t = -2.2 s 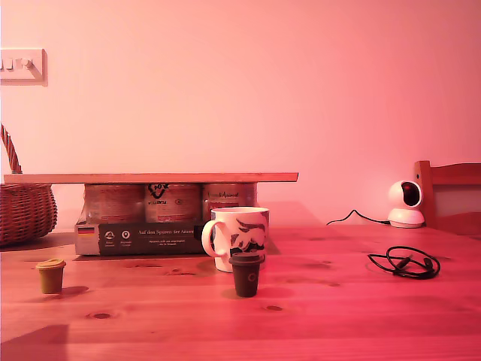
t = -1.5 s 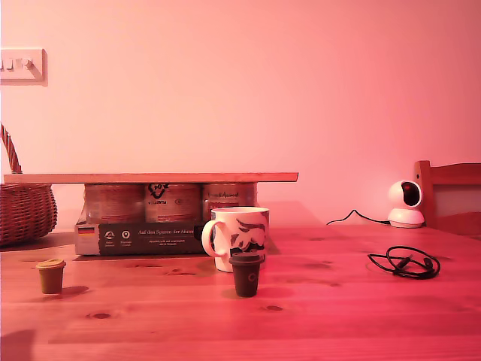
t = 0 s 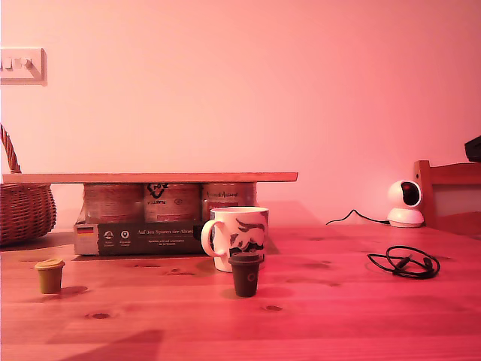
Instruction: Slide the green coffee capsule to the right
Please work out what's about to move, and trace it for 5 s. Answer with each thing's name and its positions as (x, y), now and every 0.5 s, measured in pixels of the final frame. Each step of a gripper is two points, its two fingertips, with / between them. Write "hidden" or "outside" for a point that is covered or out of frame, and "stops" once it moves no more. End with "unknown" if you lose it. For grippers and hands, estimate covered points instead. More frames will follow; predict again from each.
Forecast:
green coffee capsule: (51, 276) (51, 276) (51, 276) (51, 276) (51, 276) (51, 276) (54, 276) (75, 275) (103, 275) (125, 275) (146, 275)
left gripper: outside outside outside outside (20, 265)/(19, 260) (33, 285)/(34, 280) (41, 287)/(41, 281) (66, 286)/(66, 279) (94, 285)/(94, 278) (115, 282)/(115, 276) (136, 284)/(136, 277)

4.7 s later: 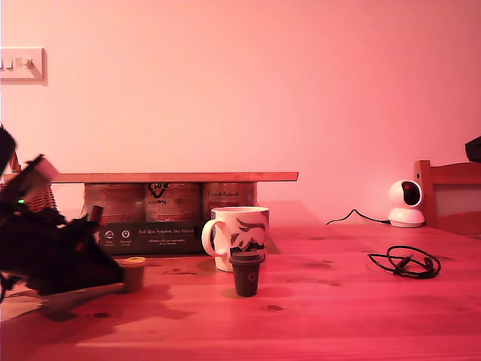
green coffee capsule: (132, 275) (155, 275) (167, 276) stops
left gripper: (123, 279)/(123, 272) (144, 287)/(144, 281) (156, 281)/(156, 275) (118, 249)/(117, 244) (77, 210)/(77, 206) (39, 168)/(40, 163) (20, 126)/(21, 121) (9, 101)/(10, 96) outside outside outside

